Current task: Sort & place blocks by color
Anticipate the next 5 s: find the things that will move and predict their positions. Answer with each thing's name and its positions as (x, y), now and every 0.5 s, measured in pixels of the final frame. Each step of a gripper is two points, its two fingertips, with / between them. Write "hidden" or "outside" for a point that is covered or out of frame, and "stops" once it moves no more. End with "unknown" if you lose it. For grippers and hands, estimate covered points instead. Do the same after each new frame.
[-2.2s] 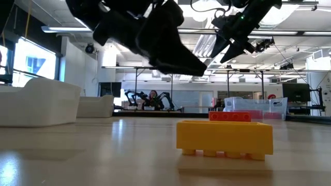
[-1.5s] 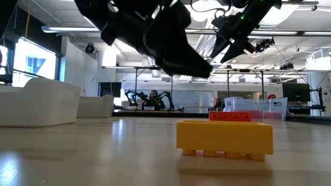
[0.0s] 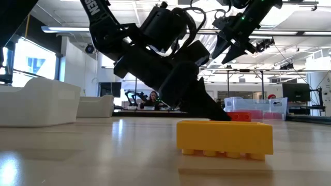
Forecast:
orange-red toy brick: (230, 117) (202, 102) (174, 86) (147, 70) (122, 80) (103, 88) (98, 91) hidden hidden hidden hidden
robot's left gripper: (225, 119)/(228, 121) (218, 116)/(219, 117) (185, 78)/(185, 77) (145, 68)/(146, 68) (118, 74)/(119, 75) (101, 84)/(103, 85) (94, 91)/(98, 93) (93, 91)/(99, 93) (98, 92)/(105, 94) (117, 81)/(123, 78) (123, 76)/(129, 73)
robot's right gripper: (213, 59)/(221, 63) (211, 56)/(220, 61) (210, 50)/(217, 57) (213, 43)/(219, 52) (229, 35)/(233, 49) (242, 45)/(246, 59) (295, 61)/(294, 75) outside outside outside outside

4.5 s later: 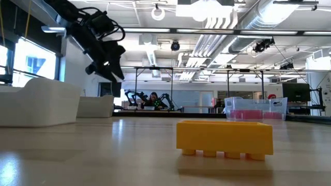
dark red toy brick: hidden hidden hidden hidden hidden hidden hidden (287, 91) (268, 91) (254, 81) (247, 83)
robot's left gripper: (117, 81)/(123, 78) (123, 76)/(129, 73) (122, 76)/(129, 73) (122, 76)/(129, 73) (122, 76)/(129, 73) (122, 76)/(129, 73) (123, 76)/(129, 73) (123, 76)/(129, 73) (122, 78)/(127, 75) (128, 75)/(132, 72) (135, 67)/(138, 62)
robot's right gripper: outside outside outside outside outside outside outside (318, 99)/(315, 95) (274, 95)/(275, 90) (258, 85)/(261, 81) (251, 86)/(255, 84)

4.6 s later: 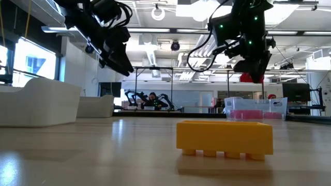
dark red toy brick: (252, 79) (246, 84) (246, 90) (247, 95) (252, 111) (253, 114) stops
robot's left gripper: (129, 74)/(133, 71) (137, 64)/(139, 59) (145, 48)/(144, 39) (146, 42)/(143, 32) (146, 43)/(143, 33) (145, 46)/(143, 34) (148, 28)/(144, 12) (137, 22)/(125, 0) (86, 55)/(69, 26) (42, 62)/(24, 25) (49, 78)/(38, 58)
robot's right gripper: (257, 83)/(260, 79) (248, 88)/(252, 86) (247, 98)/(253, 97) (246, 100)/(253, 99) (245, 100)/(253, 99) (239, 98)/(247, 98) (222, 84)/(230, 85) (214, 80)/(222, 82) (212, 79)/(220, 80) (210, 77)/(218, 79) (207, 64)/(215, 70)

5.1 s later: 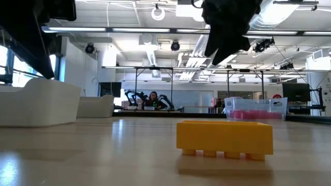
yellow toy brick: (224, 139) (224, 139) (224, 139) (224, 139) (224, 139) (224, 139) (224, 139) (221, 137) (206, 129) (160, 76) (130, 20)
robot's left gripper: (54, 79)/(46, 62) (86, 80)/(86, 71) (99, 76)/(101, 67) (99, 76)/(101, 66) (103, 74)/(105, 63) (103, 74)/(105, 63) (102, 74)/(105, 63) (102, 74)/(104, 63) (103, 74)/(105, 62) (118, 48)/(121, 17) (118, 40)/(119, 3)
robot's right gripper: (206, 58)/(213, 65) (210, 26)/(213, 41) (200, 14)/(199, 35) outside/(189, 26) (217, 33)/(206, 61) (222, 86)/(212, 99) (231, 103)/(221, 111) (243, 150)/(230, 146) (223, 140)/(221, 139) (159, 78)/(164, 81) (136, 21)/(141, 23)

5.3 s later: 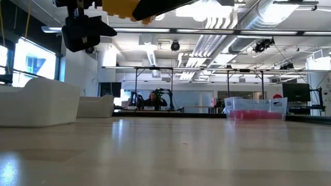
yellow toy brick: (129, 8) (125, 6) (125, 10) (117, 24) (90, 46) (63, 68) (30, 75) (14, 85) (9, 92) (7, 93) (6, 93)
robot's left gripper: (117, 36)/outside (122, 24)/outside (125, 20)/(123, 9) (116, 39)/(115, 30) (84, 65)/(84, 61) (57, 74)/(59, 74) (34, 80)/(35, 80) (6, 97)/(7, 98) (7, 96)/(6, 98) outside outside
robot's right gripper: (138, 18)/(142, 17) (133, 18)/(138, 16) (133, 20)/(139, 18) (131, 20)/(141, 18) (146, 34)/(155, 32) (210, 84)/(209, 75) (308, 70)/(290, 64) outside outside outside outside

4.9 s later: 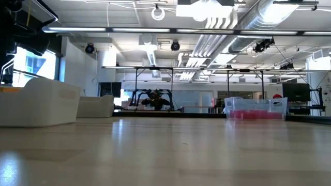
red toy brick: hidden hidden (326, 115) (251, 62) (200, 17) hidden hidden hidden hidden hidden (108, 42)
robot's left gripper: outside outside (11, 83)/(4, 81) (64, 54)/(58, 49) (102, 15)/(94, 2) outside outside outside outside (125, 15)/(126, 13) (109, 57)/(110, 57)
robot's right gripper: outside outside outside (237, 61)/(236, 60) (184, 2)/(185, 3) outside outside outside outside outside outside/(170, 1)

